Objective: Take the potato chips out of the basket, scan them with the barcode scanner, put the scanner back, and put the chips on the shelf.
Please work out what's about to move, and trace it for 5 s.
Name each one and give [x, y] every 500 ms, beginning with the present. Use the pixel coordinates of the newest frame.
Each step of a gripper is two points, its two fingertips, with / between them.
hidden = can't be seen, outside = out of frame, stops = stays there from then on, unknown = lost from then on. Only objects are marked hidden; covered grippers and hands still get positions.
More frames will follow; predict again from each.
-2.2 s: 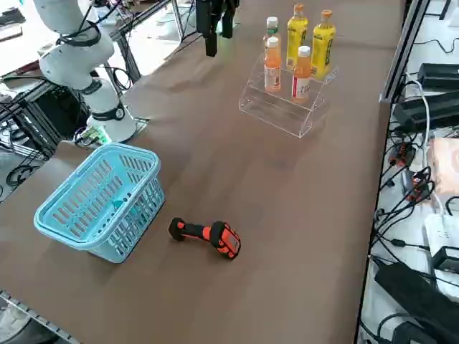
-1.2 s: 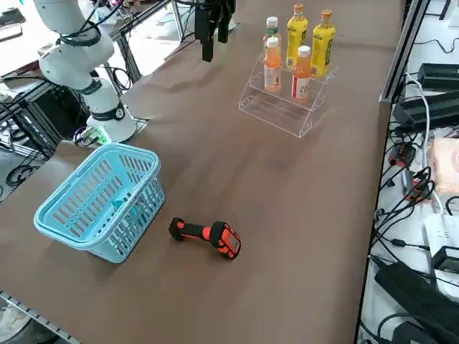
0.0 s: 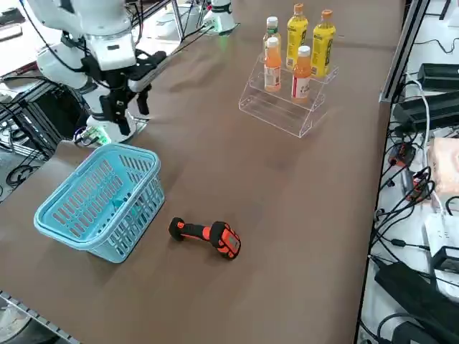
gripper: [126, 134]/[146, 114] [111, 162]/[129, 140] [113, 178]/[131, 157] [105, 187]/[124, 165] [101, 197]/[119, 175] [103, 208]/[121, 186] [105, 211]/[122, 190] [108, 214]/[124, 192] [108, 217]/[124, 196] [109, 219]/[125, 198] [110, 221]/[126, 199]

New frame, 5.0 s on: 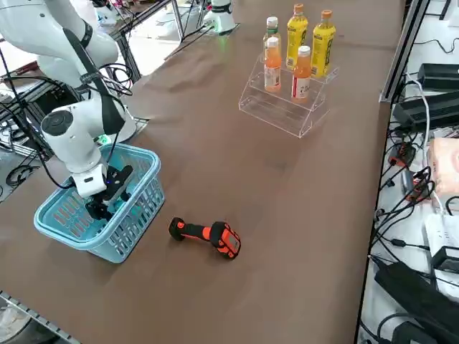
teal potato chip packet: [124, 209] [124, 209] [124, 209] [124, 209] [125, 210] [125, 211] [125, 211] [125, 207] [122, 203] [118, 199] [114, 192]
gripper: [110, 221]/[126, 199] [110, 221]/[126, 200] [111, 222]/[127, 201] [111, 223]/[127, 202] [114, 222]/[126, 205] [117, 220]/[125, 209] [117, 220]/[125, 209] [115, 218]/[123, 208] [112, 211]/[120, 200] [107, 202]/[115, 192] [103, 196]/[110, 186]

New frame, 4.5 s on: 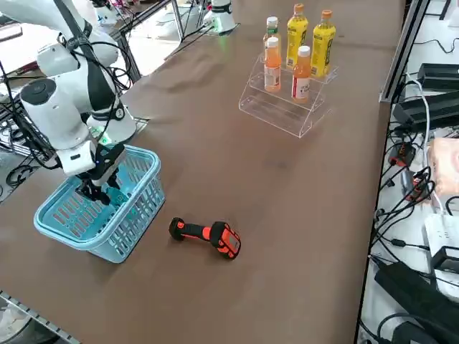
teal potato chip packet: [118, 199] [114, 192] [125, 176] [151, 151] [178, 133] [208, 136] [237, 140] [239, 145] [240, 150] [237, 153] [236, 155]
gripper: [107, 202]/[115, 192] [103, 196]/[110, 186] [91, 177]/[100, 167] [109, 150]/[117, 140] [165, 125]/[170, 117] [202, 130]/[206, 122] [222, 140]/[226, 131] [228, 147]/[231, 138] [227, 151]/[231, 141] [224, 154]/[228, 145] [223, 156]/[227, 146]

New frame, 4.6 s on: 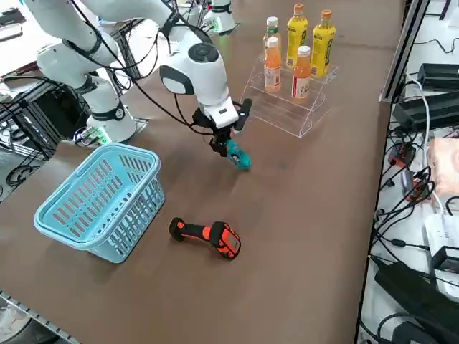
gripper: [224, 154]/[228, 146] [223, 156]/[227, 147] [222, 157]/[226, 147] [221, 158]/[226, 147] [219, 159]/[227, 144] [219, 161]/[229, 142] [221, 164]/[231, 145] [208, 190]/[220, 169] [191, 219]/[204, 195] [185, 237]/[198, 211] [188, 243]/[200, 216]

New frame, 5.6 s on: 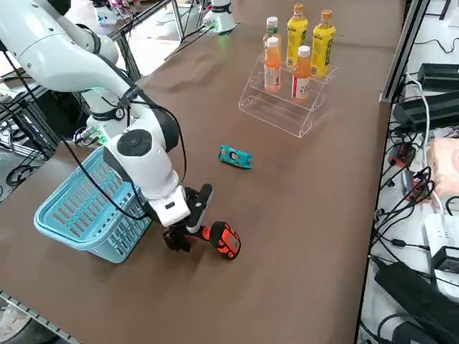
orange and black barcode scanner: [209, 236] [209, 236] [208, 236] [207, 237] [207, 236] [208, 233] [210, 224] [217, 198] [223, 173] [231, 150] [242, 131]
gripper: [186, 250]/[198, 224] [187, 249]/[197, 228] [189, 248]/[196, 231] [190, 246]/[194, 235] [190, 246]/[194, 235] [191, 245]/[195, 234] [191, 237]/[195, 226] [195, 214]/[198, 203] [204, 176]/[209, 167] [213, 159]/[217, 151] [225, 137]/[230, 130]

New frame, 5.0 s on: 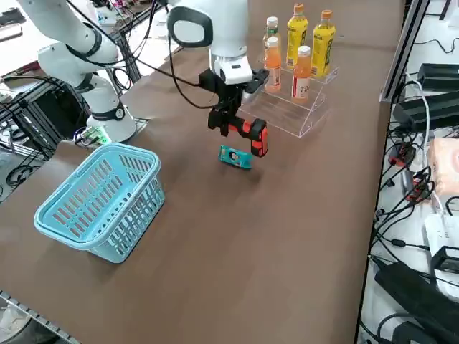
orange and black barcode scanner: [242, 131] [239, 124] [236, 118] [232, 117] [228, 117] [226, 118] [225, 119] [226, 119] [228, 119] [231, 123] [227, 145]
gripper: [225, 137]/[230, 130] [224, 123]/[230, 118] [219, 119]/[225, 116] [216, 117]/[222, 114] [213, 119]/[219, 116] [208, 120]/[215, 117] [208, 120]/[215, 117] [210, 119]/[216, 117] [211, 121]/[217, 118] [217, 119]/[223, 116] [216, 137]/[221, 131]

